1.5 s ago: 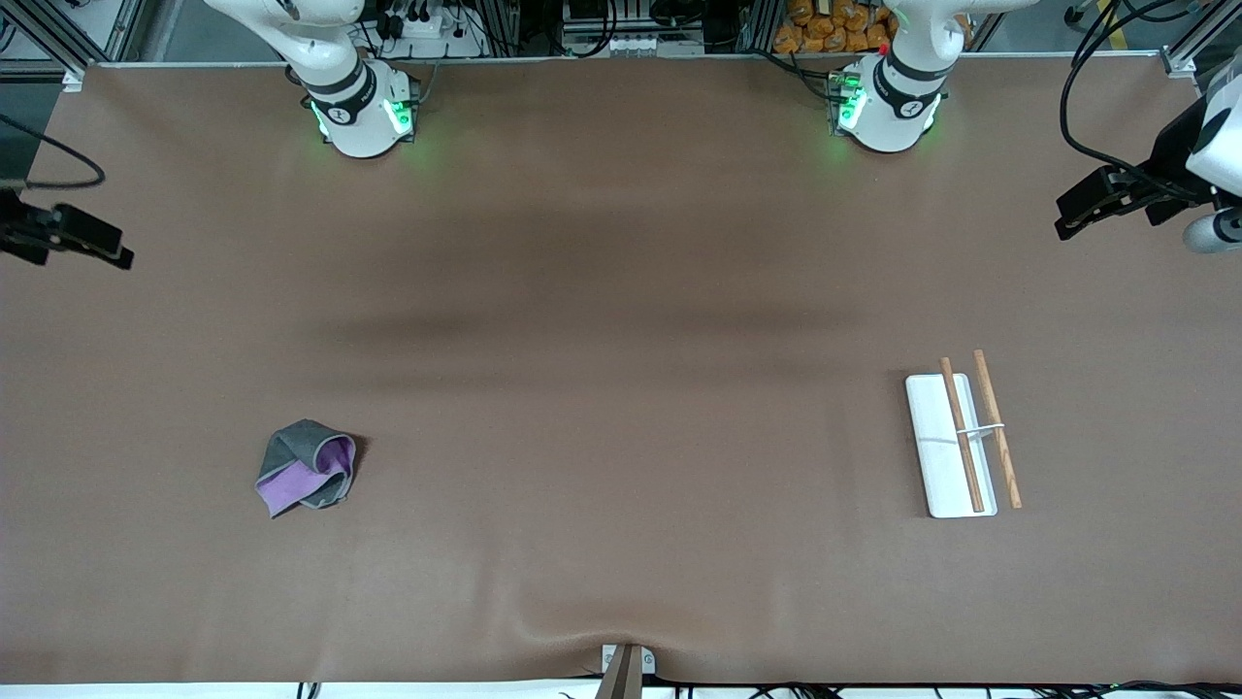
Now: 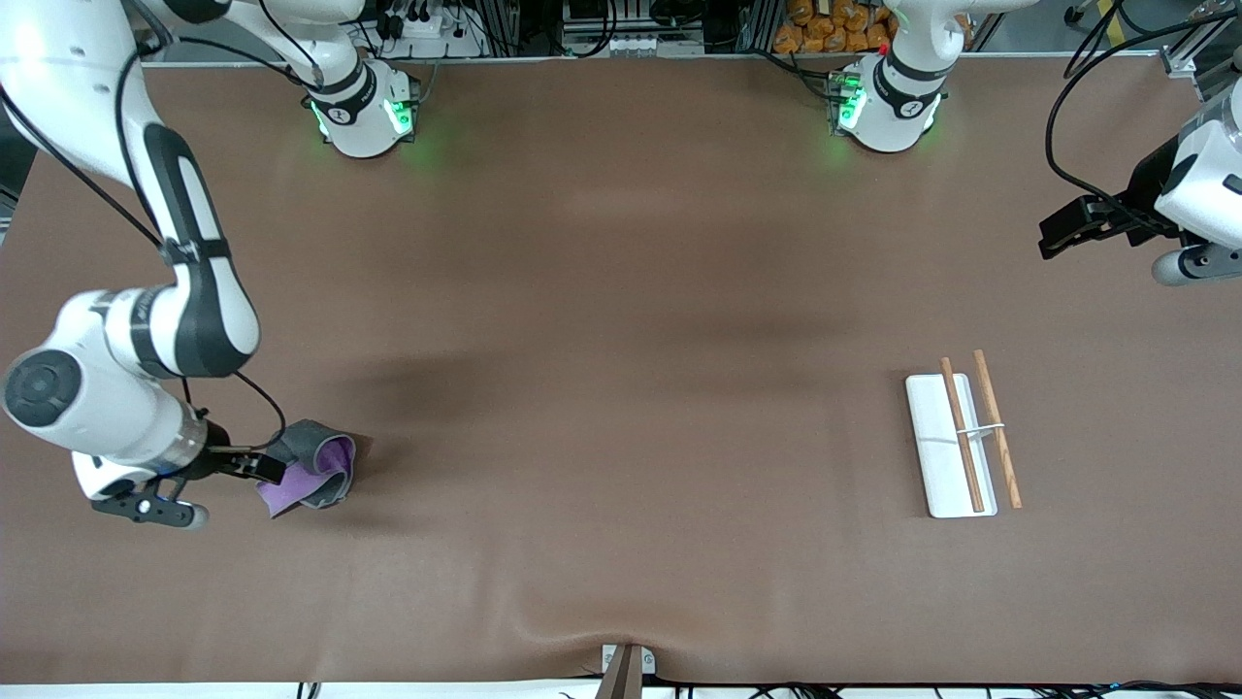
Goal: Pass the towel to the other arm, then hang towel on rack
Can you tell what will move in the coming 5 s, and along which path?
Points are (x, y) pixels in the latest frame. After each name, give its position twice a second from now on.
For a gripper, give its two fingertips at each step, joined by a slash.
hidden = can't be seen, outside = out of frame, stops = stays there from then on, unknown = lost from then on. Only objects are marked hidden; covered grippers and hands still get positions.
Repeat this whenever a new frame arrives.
grey and purple towel: (307, 466) (307, 466) (307, 466) (328, 463) (374, 457) (420, 452) (460, 443) (539, 412) (660, 361) (681, 340) (664, 345)
robot's left gripper: (1046, 252)/(1126, 239) (1042, 258)/(1121, 245) (1037, 263)/(1114, 250) (1039, 263)/(1116, 250) (1039, 264)/(1117, 251) (1037, 266)/(1114, 253) (1021, 286)/(1095, 276) (987, 325)/(1049, 310) (924, 352)/(981, 328) (879, 373)/(930, 342) (820, 388)/(862, 350)
robot's right gripper: (219, 467)/(276, 478) (256, 466)/(309, 477) (282, 448)/(333, 459) (304, 447)/(326, 456) (310, 453)/(311, 454) (317, 453)/(318, 453) (424, 422)/(426, 422) (534, 369)/(536, 368) (644, 327)/(646, 327) (675, 300)/(676, 300) (674, 302)/(675, 303)

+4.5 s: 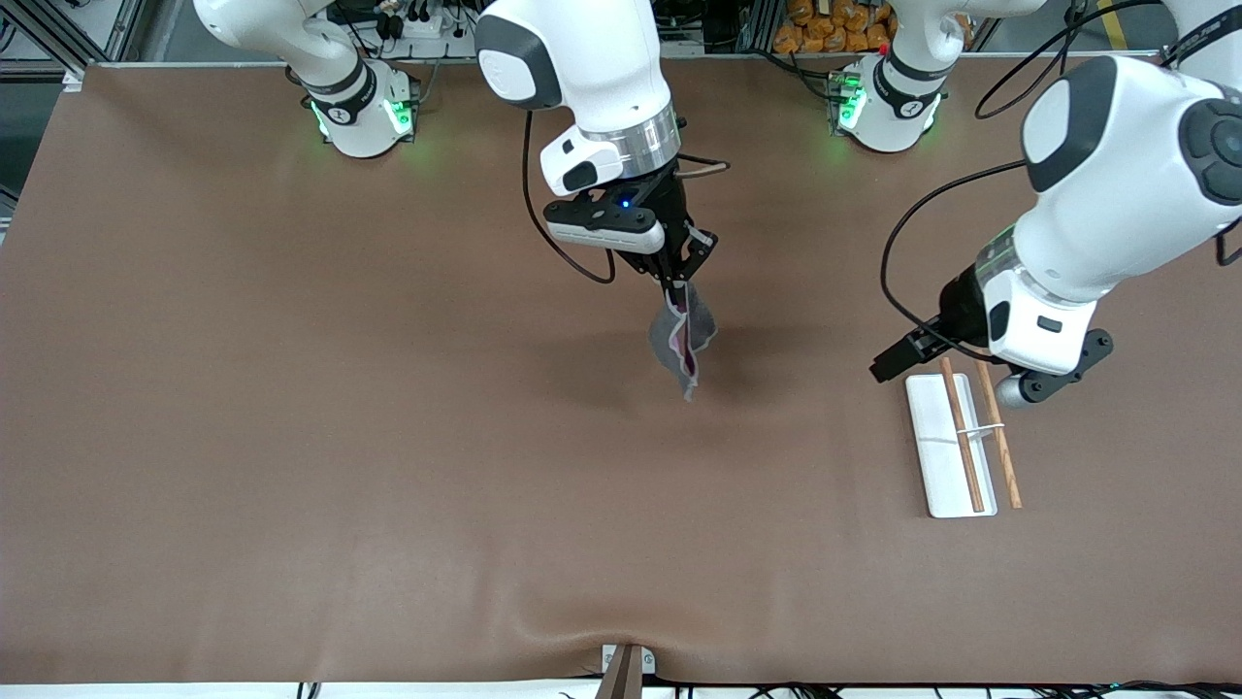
grey and purple towel: (681, 340) (664, 345) (680, 344) (664, 348) (668, 350) (669, 352) (682, 362) (695, 372) (731, 391) (783, 417) (838, 433)
robot's left gripper: (879, 373)/(931, 342) (820, 388)/(863, 350) (741, 394)/(781, 353) (686, 375)/(718, 345) (667, 351)/(691, 330) (658, 328)/(675, 313) (665, 313)/(666, 312) (703, 321)/(704, 320) (780, 343)/(780, 342) (840, 384)/(841, 384) (876, 406)/(877, 406)
robot's right gripper: (675, 300)/(676, 300) (674, 302)/(675, 303) (673, 305)/(674, 305) (673, 305)/(674, 305) (672, 305)/(673, 305) (672, 304)/(673, 304) (671, 305)/(672, 305) (661, 304)/(683, 309) (609, 282)/(672, 303) (500, 265)/(569, 291) (356, 301)/(433, 322)

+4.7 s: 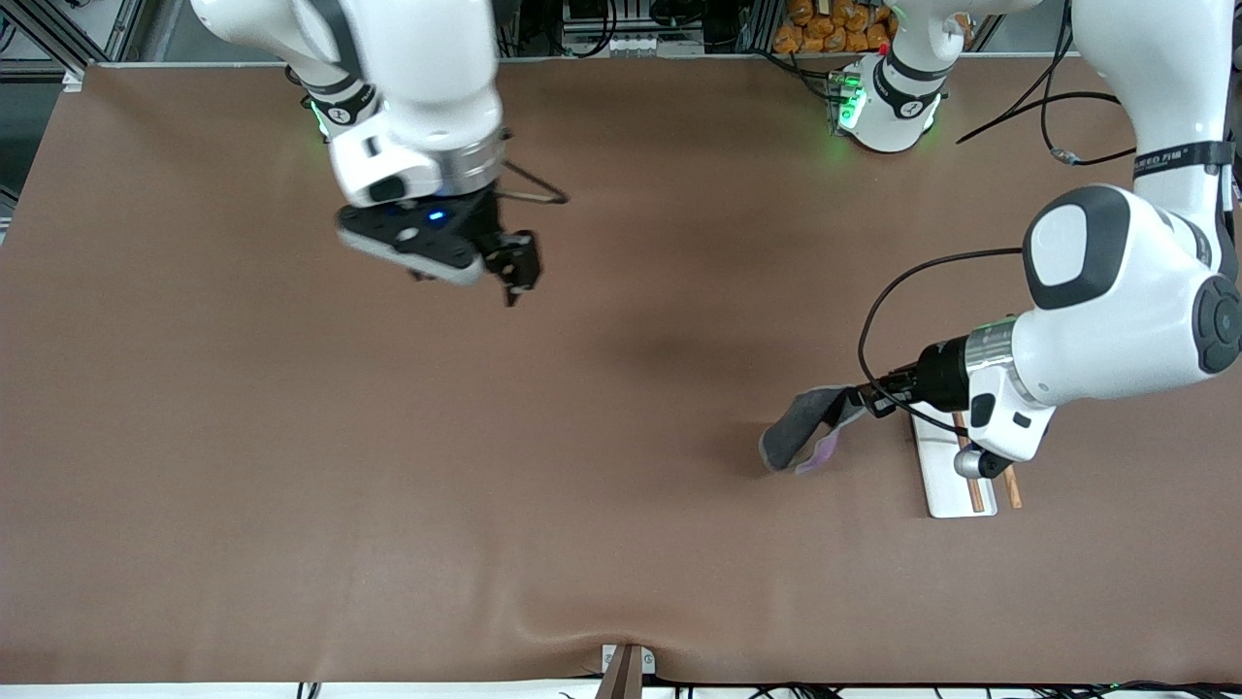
grey and purple towel: (807, 429) (865, 436) (919, 440) (958, 437) (973, 435) (984, 432) (989, 430) (992, 428) (986, 428) (973, 430) (963, 431)
robot's left gripper: (853, 396)/(854, 395) (910, 416)/(911, 415) (980, 421)/(981, 421) (1041, 412)/(1042, 412) (1086, 403)/(1087, 403) (1097, 399)/(1098, 398) (1101, 397)/(1102, 397) (1103, 397)/(1104, 397) (1102, 398)/(1112, 398) (1109, 400)/(1146, 402) (1121, 391)/(1175, 386)
robot's right gripper: (434, 276)/(506, 301) (277, 319)/(358, 334) (165, 317)/(246, 320) (104, 281)/(186, 280) (52, 255)/(139, 256) (20, 260)/(107, 263) (15, 264)/(103, 270) (38, 261)/(117, 269) (48, 248)/(125, 256) (43, 236)/(121, 243) (35, 237)/(116, 244)

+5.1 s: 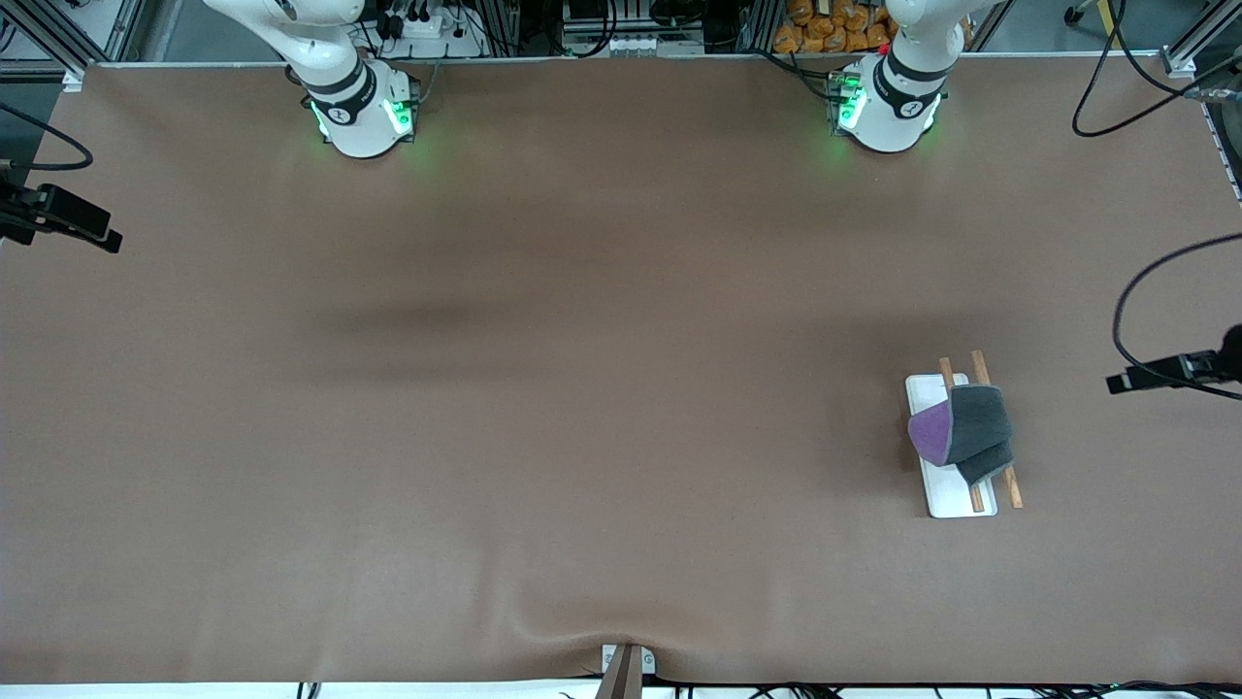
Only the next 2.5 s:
robot's left gripper: (1115, 388)/(1170, 381) (1087, 334)/(1152, 328) (1051, 293)/(1127, 287) (1042, 270)/(1121, 263) (1057, 247)/(1136, 238) (1068, 236)/(1151, 225)

